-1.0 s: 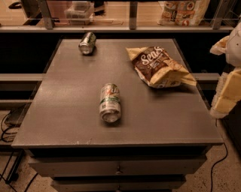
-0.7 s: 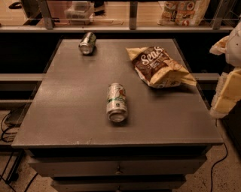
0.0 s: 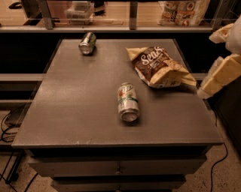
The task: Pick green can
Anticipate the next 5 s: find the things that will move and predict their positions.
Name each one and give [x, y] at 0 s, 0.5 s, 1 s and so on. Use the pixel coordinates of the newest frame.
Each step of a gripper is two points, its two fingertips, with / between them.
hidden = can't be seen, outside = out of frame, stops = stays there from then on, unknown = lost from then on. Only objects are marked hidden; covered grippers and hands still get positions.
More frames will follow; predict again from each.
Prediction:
white 7up can: [128, 102] [134, 102] [139, 102] [141, 102] [136, 102] [132, 102] [126, 102] [128, 102] [131, 102] [132, 102] [133, 102]
robot gripper with tan fingers: [201, 96]/[201, 88] [185, 89]/[185, 81] [169, 81]/[170, 74] [150, 73]/[152, 66] [123, 61]/[127, 54] [104, 56]/[109, 49] [90, 51]/[98, 44] [87, 50]/[95, 43] [81, 47]/[92, 40] [77, 43]/[90, 37] [72, 40]/[88, 35]

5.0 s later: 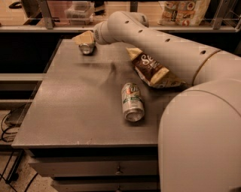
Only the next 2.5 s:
green can: [87, 43] [87, 43] [87, 43] [87, 41] [88, 31] [89, 21]
robot gripper with tan fingers: [72, 40]/[88, 35] [70, 42]/[89, 37] [69, 45]/[90, 39] [77, 43]/[92, 38] [81, 33]/[94, 29] [83, 25]/[95, 21]

